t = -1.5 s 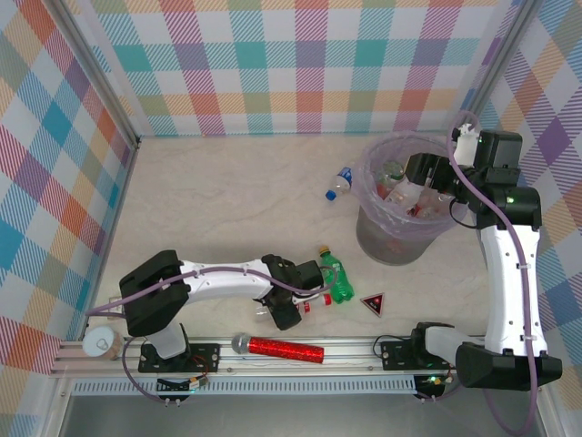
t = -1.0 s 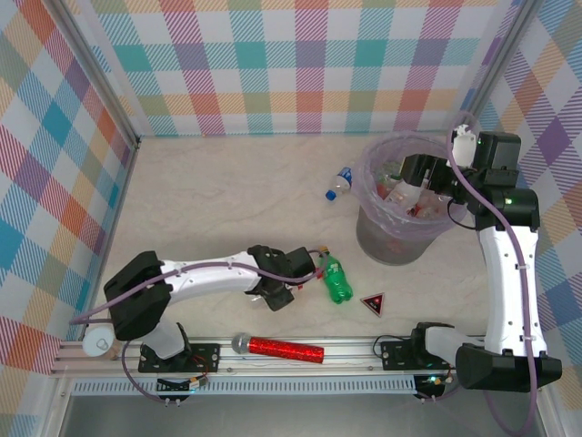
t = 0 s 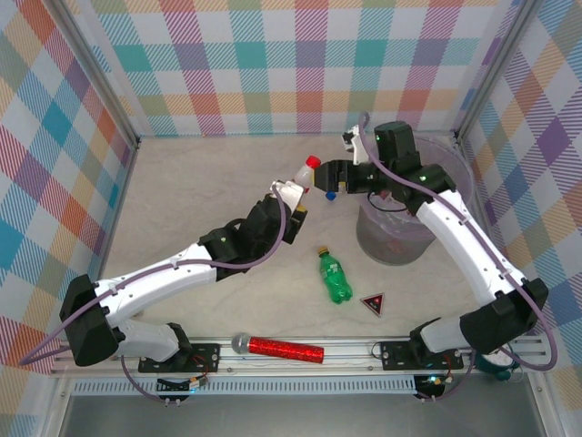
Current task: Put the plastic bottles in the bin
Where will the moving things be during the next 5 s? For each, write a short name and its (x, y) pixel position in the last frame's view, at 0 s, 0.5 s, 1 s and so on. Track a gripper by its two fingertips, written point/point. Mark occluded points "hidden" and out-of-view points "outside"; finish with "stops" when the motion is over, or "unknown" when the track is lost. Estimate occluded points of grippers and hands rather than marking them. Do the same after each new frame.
clear bottle with red cap and label: (297, 186) (303, 188) (309, 189) (315, 177) (426, 124) (421, 148) (409, 155) (413, 154) (410, 157) (410, 162) (418, 153)
bin with purple liner: (408, 197) (408, 197) (408, 197) (408, 197) (408, 197) (408, 197) (406, 193) (406, 191) (403, 188) stops
robot's left gripper: (281, 199)/(298, 207) (290, 200)/(306, 209) (291, 200)/(308, 210) (284, 196)/(317, 214) (286, 207)/(318, 225) (287, 210)/(316, 224) (303, 191)/(330, 203) (319, 178)/(344, 190) (323, 184)/(346, 194) (325, 187)/(341, 195) (323, 194)/(333, 199)
robot's right gripper: (313, 177)/(331, 177) (307, 175)/(321, 175) (309, 175)/(317, 175) (319, 158)/(328, 159) (444, 100)/(455, 105) (446, 122)/(455, 127) (432, 129)/(440, 135) (436, 128)/(445, 133) (430, 131)/(439, 136) (436, 143)/(446, 148) (444, 143)/(454, 148)

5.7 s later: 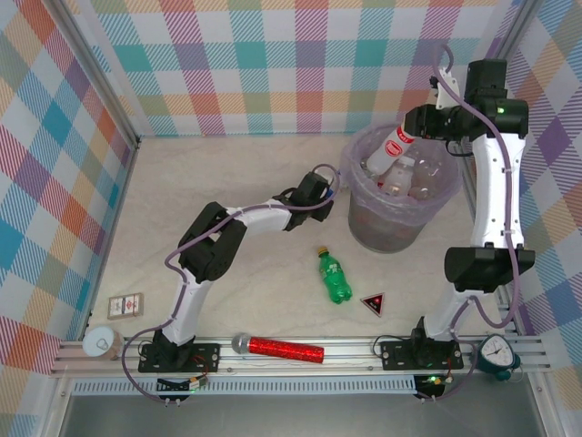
clear bottle with red cap and label: (392, 150) (397, 154) (403, 158) (411, 158) (413, 157) (409, 163) (406, 175) stops
clear Pepsi bottle with blue cap: (338, 182) (339, 177) (340, 171) (335, 174) (327, 187) (316, 198) (314, 196) (312, 185) (309, 174) (312, 165) (323, 160)
robot's left gripper: (312, 197)/(325, 203) (316, 173)/(342, 184) (323, 173)/(344, 180) (322, 177)/(337, 180) (308, 197)/(322, 199) (300, 207)/(314, 210) (299, 209)/(313, 211) (301, 211)/(315, 214) (289, 202)/(303, 205) (301, 179)/(315, 181) (320, 173)/(330, 172)
robot's right gripper: (407, 125)/(418, 126) (405, 135)/(416, 136) (415, 146)/(426, 148) (427, 150)/(439, 153) (430, 147)/(442, 150) (417, 142)/(444, 149) (427, 159)/(442, 163) (406, 176)/(418, 179) (390, 152)/(411, 154) (347, 148)/(369, 152) (330, 149)/(350, 154)

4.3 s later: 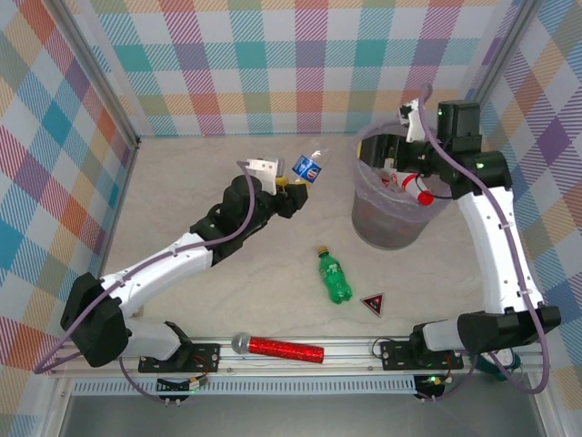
clear bottle with red cap and label: (406, 178) (405, 178) (404, 178) (405, 178) (410, 178) (414, 178) (412, 175) (409, 172) (407, 172) (401, 170) (397, 168)
clear Pepsi bottle with blue cap: (307, 168) (319, 162) (330, 156) (344, 155) (364, 159) (383, 163) (391, 173) (390, 180) stops
robot's left gripper: (290, 181)/(305, 185) (315, 176)/(326, 177) (326, 172)/(335, 170) (322, 167)/(334, 166) (306, 175)/(323, 174) (339, 180)/(353, 179) (345, 181)/(359, 179) (341, 181)/(358, 179) (304, 205)/(327, 199) (308, 265)/(333, 254) (320, 270)/(336, 262)
robot's right gripper: (360, 150)/(382, 152) (339, 147)/(359, 152) (322, 152)/(337, 156) (328, 141)/(339, 142) (391, 117)/(408, 118) (387, 145)/(403, 145) (375, 150)/(403, 150) (383, 153)/(401, 154) (390, 151)/(415, 151) (397, 170)/(429, 172) (403, 177)/(434, 180)

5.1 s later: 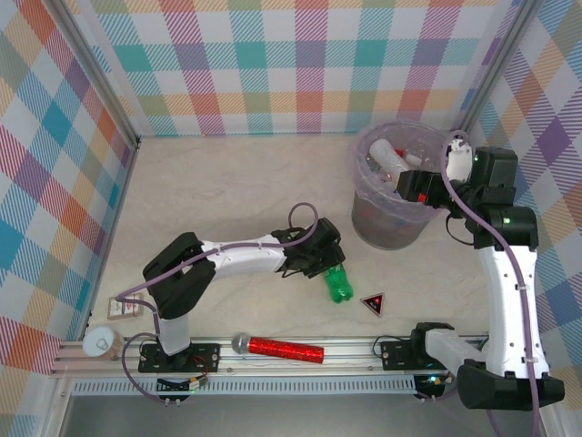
green bottle with yellow cap: (336, 276) (307, 237) (293, 208) (301, 192) (330, 169) (364, 144) (398, 119) (420, 141) (428, 159) (425, 165) (424, 171)
robot's left gripper: (322, 267)/(338, 259) (307, 241)/(321, 233) (268, 193)/(281, 184) (288, 182)/(299, 172) (298, 174)/(308, 164) (280, 172)/(300, 152) (242, 178)/(265, 163) (233, 210)/(261, 201) (231, 213)/(260, 205) stops
robot's right gripper: (403, 178)/(433, 181) (379, 172)/(402, 171) (319, 203)/(341, 193) (305, 204)/(325, 195) (304, 195)/(317, 189) (305, 192)/(316, 187) (373, 134)/(390, 128) (418, 153)/(435, 148) (415, 164)/(449, 157) (419, 150)/(440, 148) (413, 160)/(431, 159)

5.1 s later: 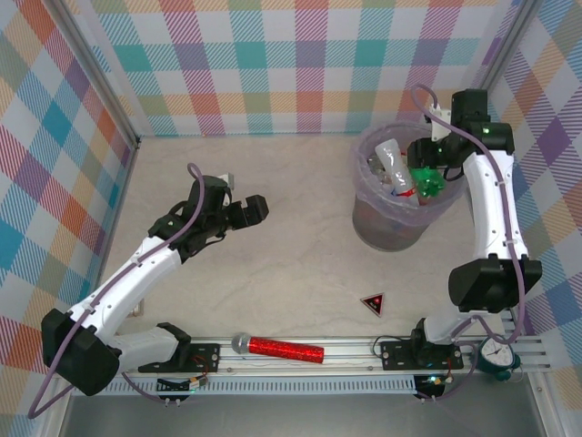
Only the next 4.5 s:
clear bottle with red cap and label: (397, 169) (399, 169) (395, 169) (367, 175) (312, 194) (305, 198) stops
clear Pepsi bottle with blue cap: (386, 182) (386, 182) (381, 182) (354, 186) (300, 208) (293, 211) stops
green bottle with yellow cap: (425, 172) (426, 169) (422, 168) (396, 172) (340, 187) (331, 189) stops
bin with purple liner: (406, 184) (406, 184) (401, 183) (375, 188) (318, 204) (310, 207) stops
robot's left gripper: (233, 214)/(263, 206) (232, 208)/(263, 202) (229, 209)/(260, 202) (224, 209)/(256, 203) (206, 213)/(239, 206) (159, 224)/(193, 213) (165, 230)/(197, 221) (173, 218)/(205, 212) (177, 215)/(208, 210) (178, 217)/(209, 212)
robot's right gripper: (412, 159)/(432, 158) (440, 142)/(470, 147) (440, 147)/(465, 160) (400, 154)/(420, 165) (340, 164)/(361, 170) (396, 173)/(425, 182) (395, 210)/(424, 218) (384, 212)/(414, 213) stops

